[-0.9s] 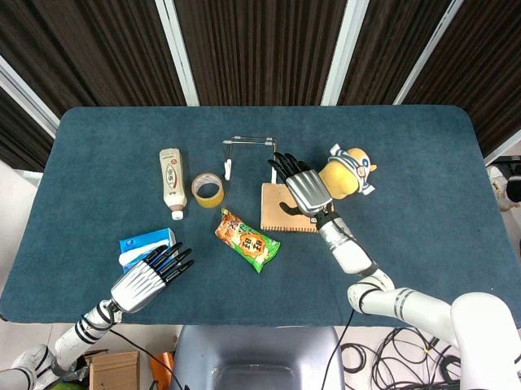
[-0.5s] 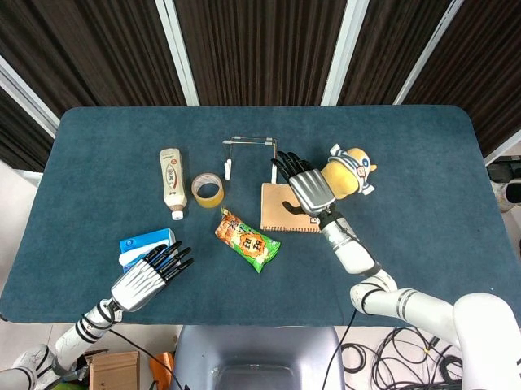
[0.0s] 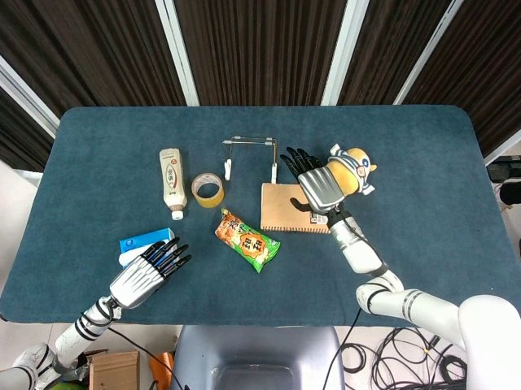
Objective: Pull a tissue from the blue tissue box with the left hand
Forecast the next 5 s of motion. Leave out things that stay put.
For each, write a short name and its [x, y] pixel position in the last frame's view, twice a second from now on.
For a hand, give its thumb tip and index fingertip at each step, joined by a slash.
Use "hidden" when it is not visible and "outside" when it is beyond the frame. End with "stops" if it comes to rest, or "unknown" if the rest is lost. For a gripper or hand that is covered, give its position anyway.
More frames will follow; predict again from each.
white tissue: [144, 250] [144, 250] [144, 250] [144, 250] [144, 250] [144, 250] [144, 250] [144, 250] [145, 248] [151, 242] [147, 236]
left robot hand: [169, 276]/[191, 257] [152, 274]/[170, 248] [135, 274]/[149, 243] [124, 274]/[131, 240] [131, 271]/[131, 240] [147, 268]/[145, 242] [142, 260]/[140, 236] [140, 255]/[137, 235] [141, 252]/[139, 235] [142, 245]/[142, 227] [125, 227]/[124, 212]
right robot hand: [291, 199]/[281, 155] [341, 207]/[336, 162] [392, 234]/[394, 190] [425, 278]/[430, 233] [423, 294]/[425, 248] [420, 301]/[417, 255] [419, 305]/[413, 260] stops

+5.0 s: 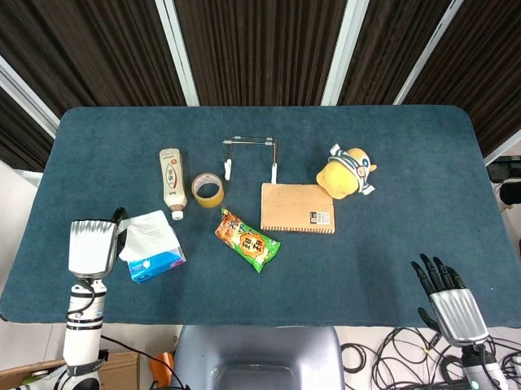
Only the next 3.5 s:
white tissue: [147, 236] [119, 232] [107, 237] [102, 240] [106, 239] [109, 234] [110, 227] [110, 227]
left robot hand: [125, 227]/[124, 212] [91, 221]/[88, 206] [78, 224]/[76, 211] [77, 227]/[76, 213] [84, 239]/[84, 217] [90, 254]/[90, 220] [89, 273]/[86, 230] [81, 284]/[81, 241]
right robot hand: [420, 308]/[412, 262] [419, 309]/[410, 262] [418, 309]/[409, 263] [418, 310]/[409, 263] [418, 310]/[409, 263] [419, 308]/[413, 261] [425, 302]/[426, 255] [432, 297]/[439, 249]

